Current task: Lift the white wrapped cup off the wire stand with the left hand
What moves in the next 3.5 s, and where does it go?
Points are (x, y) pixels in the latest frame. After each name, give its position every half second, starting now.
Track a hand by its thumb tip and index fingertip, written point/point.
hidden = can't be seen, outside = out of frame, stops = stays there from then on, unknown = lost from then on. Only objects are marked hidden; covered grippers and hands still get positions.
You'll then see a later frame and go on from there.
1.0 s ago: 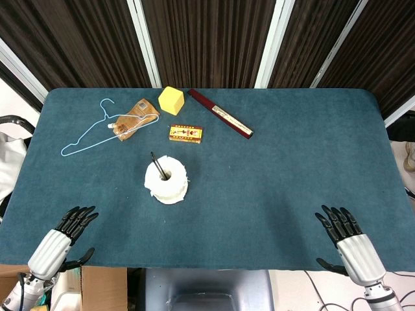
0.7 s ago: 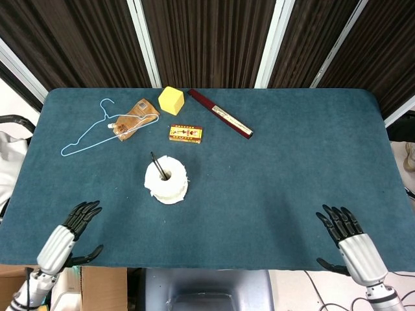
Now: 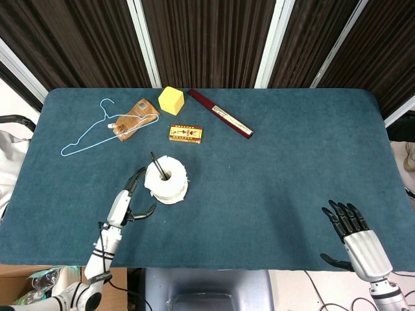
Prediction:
white wrapped cup: (167, 180) (168, 180) (171, 172) (158, 148) (109, 137) (100, 169) (121, 186) (119, 187)
left robot hand: (156, 204)/(145, 168) (166, 197)/(153, 163) (169, 188)/(158, 156) (155, 175)/(137, 130) (109, 166)/(84, 122) (99, 188)/(82, 155) (114, 206)/(101, 174) (94, 221)/(84, 186)
right robot hand: (321, 255)/(322, 208) (322, 256)/(323, 209) (325, 257)/(326, 209) (324, 260)/(325, 212) (323, 261)/(323, 214) (318, 262)/(316, 215) stops

